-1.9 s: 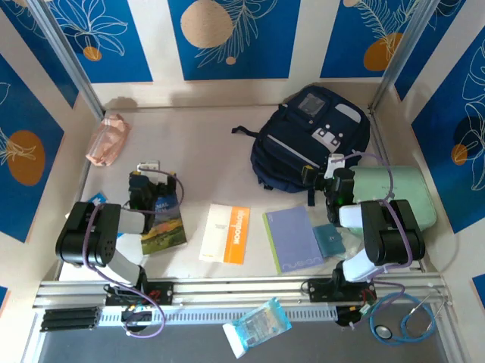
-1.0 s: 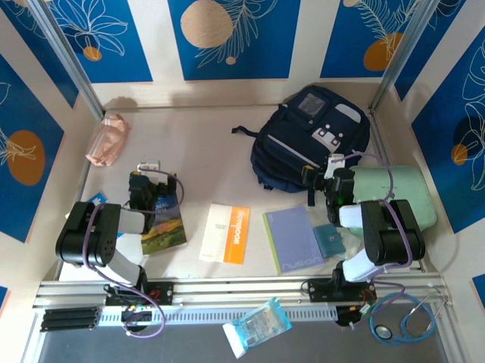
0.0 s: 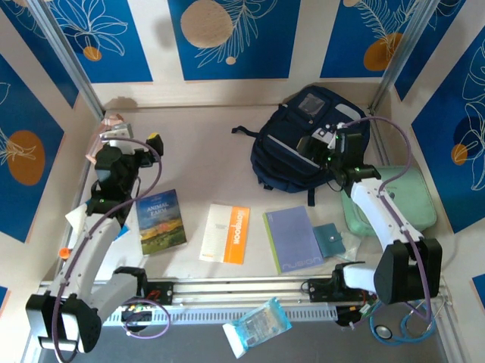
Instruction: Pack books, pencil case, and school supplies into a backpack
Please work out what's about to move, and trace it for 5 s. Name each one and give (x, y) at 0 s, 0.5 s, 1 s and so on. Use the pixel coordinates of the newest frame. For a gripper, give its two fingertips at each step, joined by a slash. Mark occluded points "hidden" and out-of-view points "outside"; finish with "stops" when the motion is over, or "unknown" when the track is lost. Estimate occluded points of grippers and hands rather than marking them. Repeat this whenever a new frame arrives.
navy blue backpack: (310, 139) (310, 139) (311, 140) (304, 140) (292, 139) (280, 138) (267, 141) (254, 144) (242, 147) (242, 147) (237, 147)
left gripper: (114, 139)/(155, 135) (189, 161)/(215, 157) (239, 152)/(253, 161) (251, 146)/(259, 159) (239, 144)/(244, 152) (227, 141)/(230, 144) (215, 147)/(217, 150) (203, 153)/(205, 157) (191, 159)/(192, 163) (191, 155)/(192, 159) (201, 165)/(202, 169)
right gripper: (300, 143)/(324, 160) (293, 154)/(315, 173) (294, 156)/(315, 176) (293, 157)/(313, 177) (290, 158)/(310, 177) (287, 159)/(307, 177) (282, 162)/(299, 178) (278, 166)/(290, 178) (273, 169)/(282, 179) (275, 164)/(280, 169) (267, 166)/(272, 171)

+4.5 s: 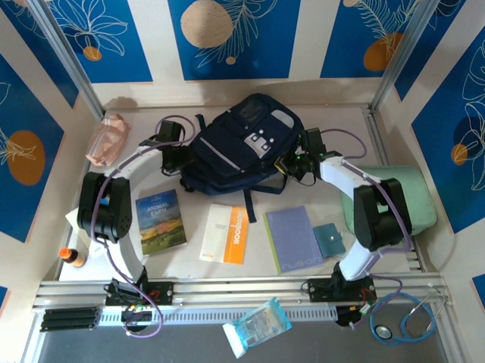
navy blue backpack: (242, 147) (237, 147) (232, 147) (231, 146) (228, 145) stops
left gripper: (191, 155)/(192, 159) (201, 165)/(202, 169) (210, 175)/(212, 179) (213, 175)/(216, 180) (219, 175)/(227, 188) (231, 177)/(238, 191) (233, 177)/(238, 188) (232, 178)/(235, 186) (227, 177)/(231, 187) (222, 176)/(227, 188) (223, 176)/(228, 190)
right gripper: (275, 164)/(280, 169) (267, 166)/(272, 171) (259, 167)/(264, 172) (252, 168)/(257, 174) (247, 167)/(252, 173) (244, 163)/(249, 169) (243, 161)/(248, 167) (244, 161)/(248, 167) (246, 163)/(250, 168) stops

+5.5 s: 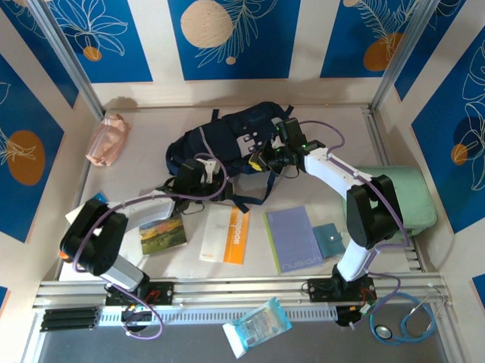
navy blue backpack: (227, 144) (227, 144) (227, 144) (227, 144) (227, 144) (227, 144) (228, 144) (228, 144) (235, 144) (246, 143) (256, 143)
left gripper: (227, 177)/(230, 191) (228, 173)/(231, 185) (227, 178)/(228, 184) (226, 178)/(228, 183) (226, 178)/(227, 183) (223, 179)/(225, 183) (214, 181)/(215, 185) (204, 183)/(205, 188) (201, 181)/(202, 186) (207, 176)/(207, 181) (228, 172)/(228, 177)
right gripper: (249, 161)/(253, 166) (249, 160)/(252, 166) (249, 160)/(252, 166) (249, 160)/(252, 166) (249, 160)/(252, 166) (249, 160)/(253, 166) (250, 160)/(254, 166) (252, 160)/(256, 166) (262, 157)/(267, 164) (278, 152)/(285, 163) (284, 154)/(295, 173)

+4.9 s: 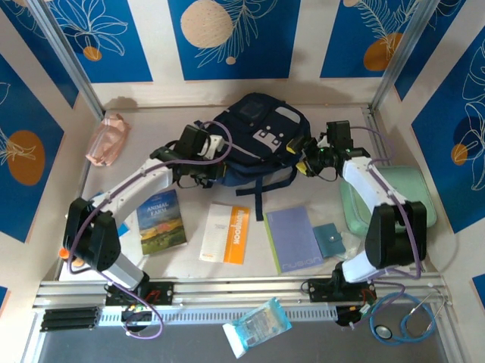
navy blue backpack: (255, 141) (262, 150) (262, 151) (262, 150) (258, 148) stops
left gripper: (224, 168)/(224, 173) (246, 187)/(245, 191) (248, 189)/(247, 193) (246, 190)/(244, 194) (233, 185)/(231, 190) (228, 184)/(226, 189) (238, 189)/(235, 193) (232, 186)/(230, 191) (227, 183)/(225, 188) (238, 187)/(235, 191) (248, 191)/(246, 195)
right gripper: (288, 148)/(298, 167) (269, 176)/(283, 199) (264, 181)/(274, 197) (262, 184)/(268, 192) (266, 178)/(271, 184) (272, 173)/(276, 179) (280, 173)/(285, 179) (283, 171)/(288, 177) (284, 170)/(290, 178) (280, 177)/(291, 191) (275, 183)/(292, 204)

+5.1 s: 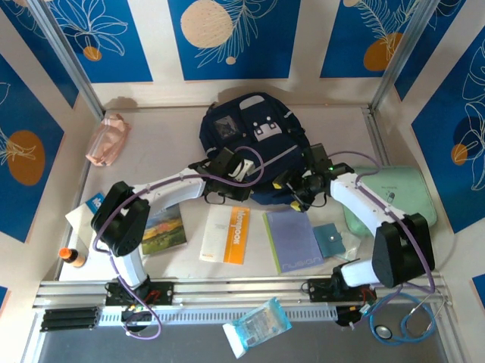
navy blue backpack: (257, 146) (257, 146) (258, 146) (256, 144) (252, 143) (248, 144) (243, 141) stops
orange and white notebook: (225, 234) (225, 234) (225, 234) (225, 234) (225, 234) (225, 234) (225, 234) (227, 233) (229, 232) (236, 227) (239, 225)
left gripper: (250, 191)/(248, 196) (249, 192)/(246, 196) (247, 192)/(245, 197) (237, 182)/(234, 187) (224, 167)/(223, 171) (213, 157)/(211, 164) (184, 157)/(191, 168) (182, 166)/(192, 176) (189, 176)/(198, 185) (201, 190)/(210, 199) (219, 208)/(226, 216)
right gripper: (274, 185)/(293, 206) (274, 186)/(286, 202) (274, 187)/(280, 198) (274, 181)/(279, 189) (272, 178)/(278, 186) (253, 179)/(260, 188) (232, 178)/(249, 190) (228, 195)/(242, 204) (229, 216)/(236, 222) (236, 223)/(239, 227) (248, 216)/(249, 221)

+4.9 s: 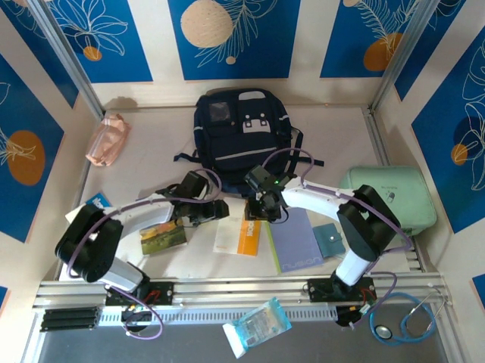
orange and white notebook: (239, 225) (239, 225) (241, 225) (244, 225) (236, 213) (222, 193) (208, 173) (209, 142) (208, 128) (207, 125) (209, 131)
left gripper: (220, 207)/(227, 216) (218, 212)/(223, 220) (220, 214)/(224, 222) (226, 216)/(229, 222) (221, 207)/(223, 213) (208, 191)/(210, 196) (195, 175)/(197, 180) (197, 147)/(200, 151) (197, 135)/(200, 139) (195, 133)/(198, 136) (197, 134)/(201, 146)
right gripper: (247, 215)/(249, 220) (251, 219)/(252, 224) (253, 221)/(254, 226) (253, 221)/(254, 226) (252, 213)/(256, 219) (251, 198)/(260, 207) (249, 184)/(264, 195) (236, 164)/(247, 182) (223, 148)/(229, 167) (225, 136)/(229, 152) (232, 137)/(234, 146)

